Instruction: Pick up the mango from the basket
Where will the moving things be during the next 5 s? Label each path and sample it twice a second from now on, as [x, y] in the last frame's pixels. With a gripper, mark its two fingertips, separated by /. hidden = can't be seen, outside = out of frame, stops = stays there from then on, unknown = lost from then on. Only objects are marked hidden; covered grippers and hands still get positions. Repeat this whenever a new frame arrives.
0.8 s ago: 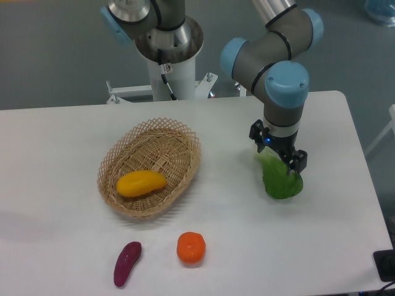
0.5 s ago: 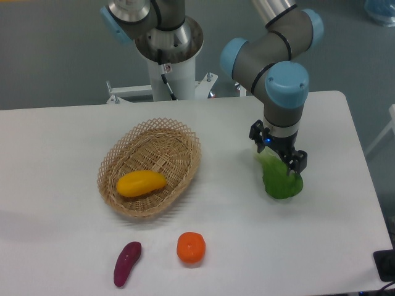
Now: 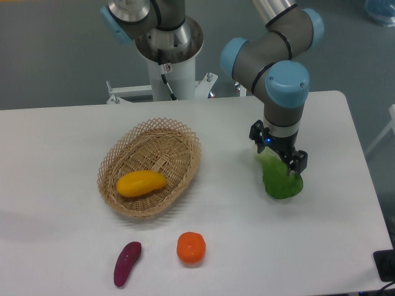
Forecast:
yellow mango: [141, 184] [141, 184] [141, 184] [141, 184] [141, 184] [141, 184] [141, 184] [139, 183] [145, 182] [175, 183] [212, 183]
gripper: [290, 172]/[263, 151] [283, 172]/[255, 153] [251, 186]/[224, 165] [211, 192]/[185, 170] [168, 192]/[146, 168] [150, 189]/[130, 165] [146, 193]/[127, 169] [141, 192]/[128, 178] [138, 188]/[131, 180] [173, 189]/[164, 182] [217, 189]/[206, 182]

